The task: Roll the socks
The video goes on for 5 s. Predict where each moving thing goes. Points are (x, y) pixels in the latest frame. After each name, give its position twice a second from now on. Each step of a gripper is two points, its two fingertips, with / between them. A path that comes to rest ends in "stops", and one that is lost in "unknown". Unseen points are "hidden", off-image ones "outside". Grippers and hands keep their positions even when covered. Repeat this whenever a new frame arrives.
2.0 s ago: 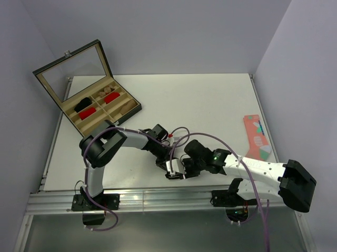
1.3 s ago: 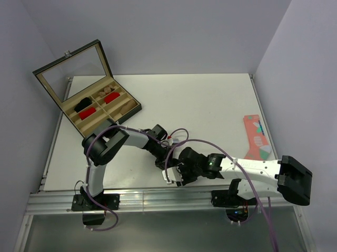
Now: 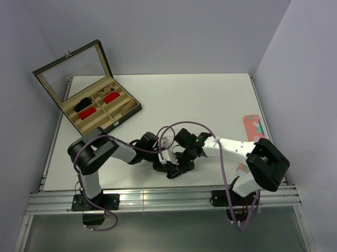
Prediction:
robot's left gripper: (175, 172)/(175, 172) (171, 165)/(172, 164) (166, 163)/(168, 162) (166, 165)/(169, 166) (172, 163)/(175, 165) (173, 165)/(176, 167) (176, 166)/(177, 166) (178, 171)/(179, 171) (179, 170)/(179, 170) (174, 171)/(175, 171) (173, 172)/(173, 171)
robot's right gripper: (181, 172)/(180, 170) (180, 173)/(180, 172) (179, 169)/(179, 168) (179, 168)/(179, 167) (179, 167)/(179, 166) (179, 167)/(179, 166) (180, 166)/(181, 165) (182, 149)/(183, 147) (191, 151)/(192, 147) (189, 168)/(189, 163) (184, 176)/(183, 170)

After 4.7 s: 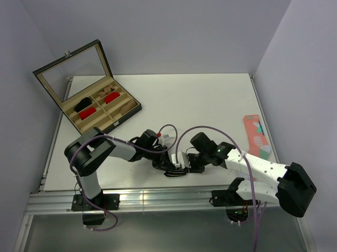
black striped sock: (175, 169) (175, 169) (175, 169) (175, 168) (173, 168) (173, 167) (173, 165) (172, 164) (174, 163) (176, 161) (178, 159)
robot's left gripper: (173, 171)/(173, 171) (173, 172)/(173, 172) (172, 172)/(173, 172) (172, 172)/(173, 172) (167, 167)/(169, 166) (158, 159)/(160, 159) (161, 161)/(163, 161) (164, 163)/(166, 164) (168, 162)/(168, 162) (172, 160)/(172, 160) (175, 158)/(175, 158)
robot's right gripper: (188, 172)/(187, 167) (182, 178)/(181, 173) (179, 178)/(177, 172) (178, 176)/(177, 173) (178, 172)/(177, 170) (177, 171)/(177, 169) (175, 168)/(175, 167) (176, 168)/(176, 167) (177, 168)/(177, 167) (179, 166)/(181, 164) (179, 164)/(182, 161)

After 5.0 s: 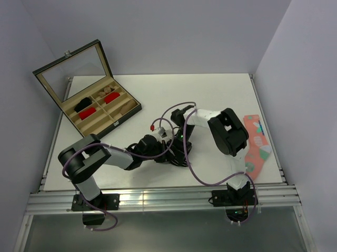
black striped sock: (178, 159) (179, 159) (177, 159) (176, 160) (173, 159) (171, 159) (170, 158) stops
robot's left gripper: (175, 158)/(175, 158) (176, 158)/(176, 158) (177, 158)/(177, 158) (165, 158)/(169, 158) (159, 159)/(163, 157) (165, 162)/(168, 161) (167, 161)/(169, 158) (166, 159)/(168, 157) (165, 158)/(167, 156) (163, 156)/(165, 153) (164, 155)/(166, 153)
robot's right gripper: (179, 164)/(182, 161) (179, 163)/(183, 160) (181, 163)/(182, 162) (177, 163)/(178, 162) (175, 161)/(176, 161) (171, 160)/(172, 160) (170, 159)/(171, 159) stops

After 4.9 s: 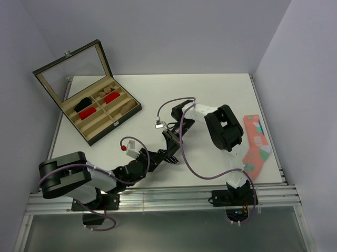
black striped sock: (168, 156) (168, 156) (167, 156) (166, 156) (166, 156) (164, 154) (160, 150) (155, 150) (137, 125) (112, 111) (102, 114)
robot's left gripper: (164, 155)/(166, 153) (163, 155)/(165, 153) (161, 154)/(163, 152) (161, 154)/(163, 151) (162, 153)/(163, 151) (160, 150)/(161, 148) (156, 147)/(157, 146) (151, 147)/(152, 146) (134, 126)/(136, 124) (105, 110)/(106, 108) (93, 115)/(93, 113)
robot's right gripper: (168, 158)/(168, 158) (167, 158)/(168, 158) (166, 158)/(166, 157) (165, 158)/(165, 158) (166, 158)/(166, 158) (163, 156)/(165, 155) (162, 156)/(163, 154) (162, 148)/(164, 145) (174, 131)/(177, 127) (187, 117)/(191, 113) (191, 116)/(195, 112)

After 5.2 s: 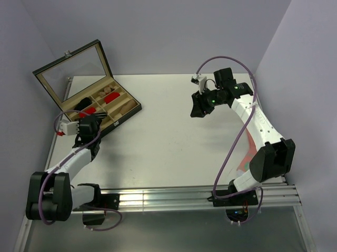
black striped sock: (98, 116) (101, 122) (102, 125) stops
robot's left gripper: (93, 118)/(93, 115) (95, 125)/(95, 122) (96, 129)/(95, 126) (96, 128)/(95, 126) (96, 129)/(95, 126) (97, 129)/(93, 120) (97, 127)/(93, 116) (97, 126)/(95, 121) (99, 126)/(98, 125) (99, 129)/(98, 123) (97, 131)/(96, 123)

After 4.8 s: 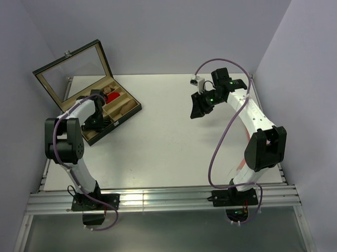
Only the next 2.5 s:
robot's left gripper: (99, 130)/(97, 123) (96, 133)/(95, 124) (91, 130)/(90, 120) (98, 108)/(103, 99) (143, 103)/(156, 103) (154, 104)/(167, 107)
robot's right gripper: (191, 117)/(195, 114) (190, 117)/(194, 115) (190, 118)/(194, 115) (194, 110)/(198, 107) (202, 109)/(213, 103) (204, 111)/(219, 104)

